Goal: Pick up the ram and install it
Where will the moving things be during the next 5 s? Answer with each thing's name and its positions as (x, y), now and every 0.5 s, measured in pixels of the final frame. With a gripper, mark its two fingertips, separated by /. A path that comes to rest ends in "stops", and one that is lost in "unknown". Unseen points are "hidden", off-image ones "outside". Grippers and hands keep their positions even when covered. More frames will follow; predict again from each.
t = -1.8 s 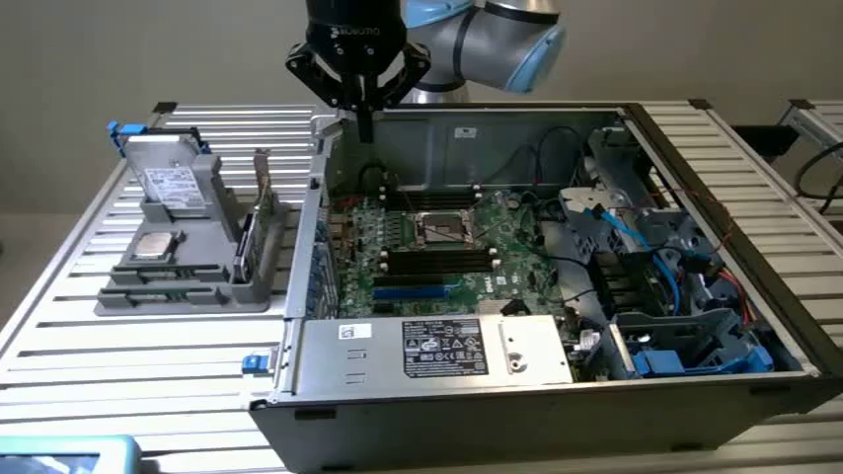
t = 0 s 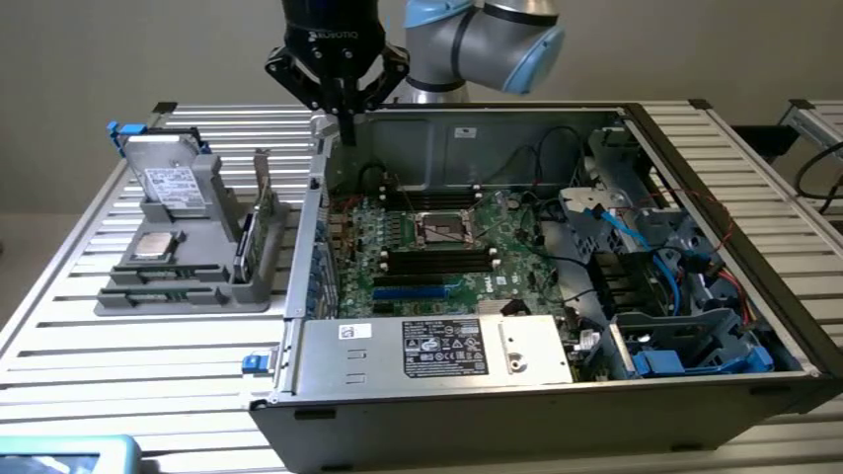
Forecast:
gripper: (348, 141)/(348, 141) (327, 144)/(326, 144) (309, 146)/(309, 146) (296, 150)/(296, 150) (280, 154)/(279, 154) (261, 158)/(261, 158) (247, 163)/(246, 163) (237, 174)/(237, 174) (225, 183)/(225, 183) (206, 191)/(205, 191) (186, 197)/(185, 197)

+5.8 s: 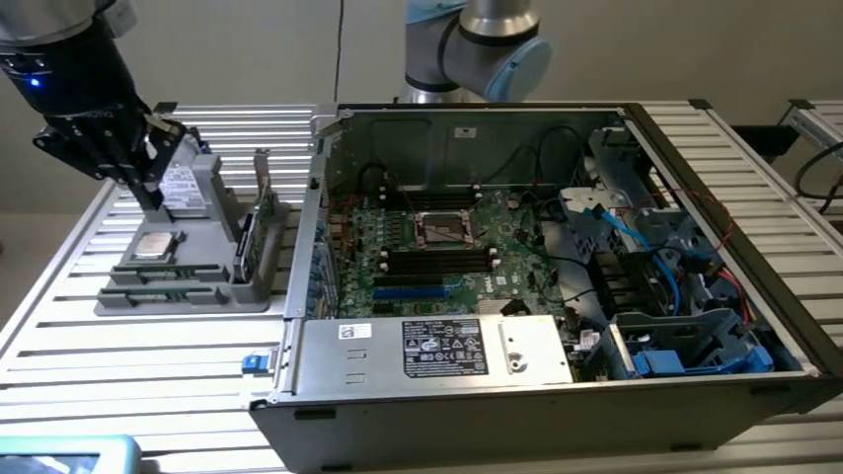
gripper: (153, 205)/(152, 205) (135, 208)/(134, 208) (127, 209)/(127, 209) stops

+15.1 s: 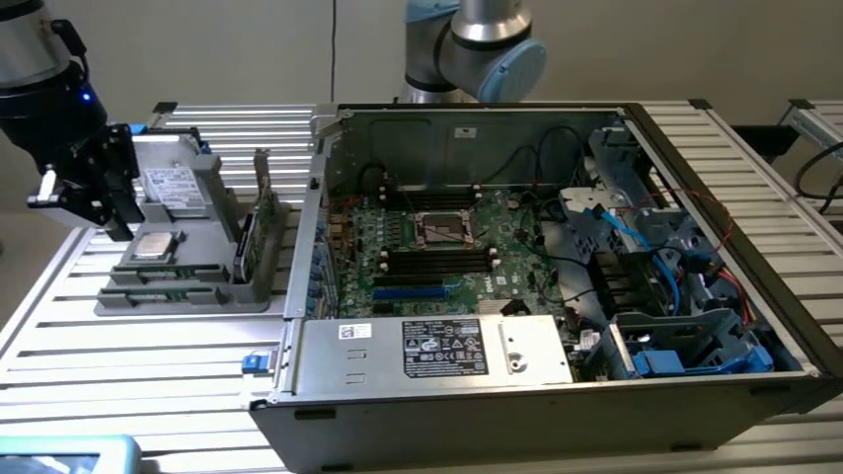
gripper: (135, 223)/(124, 240) (138, 230)/(128, 248) (142, 237)/(131, 254) (144, 244)/(134, 261) (147, 251)/(137, 268) (152, 256)/(143, 274) (156, 260)/(146, 277) (159, 262)/(150, 280) (163, 268)/(154, 286) (168, 273)/(159, 290) (171, 277)/(162, 294)

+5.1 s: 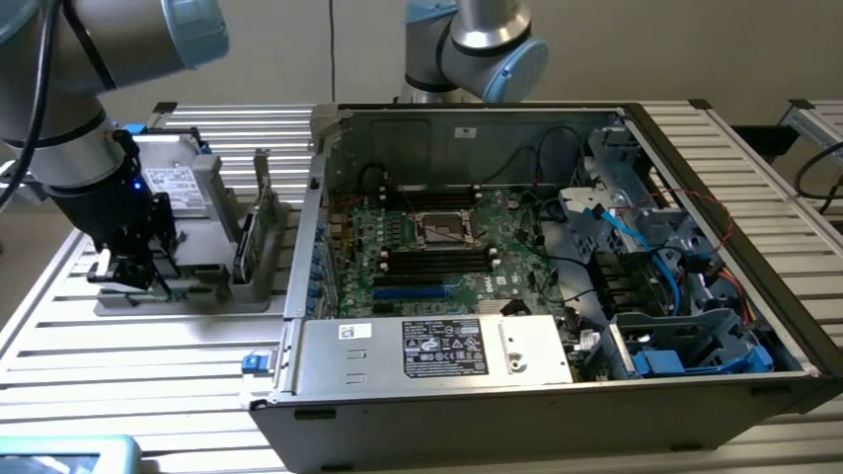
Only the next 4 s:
green RAM stick: (161, 294) (161, 294) (161, 294) (161, 294) (160, 293) (158, 291) (156, 288) (150, 280) (143, 271)
gripper: (171, 277)/(163, 295) (173, 280)/(164, 298) (174, 282)/(166, 300) (175, 283)/(167, 301) (177, 283)/(169, 301) (176, 285)/(169, 300) (171, 289)/(170, 291) (163, 279)/(162, 281) (155, 267)/(154, 270)

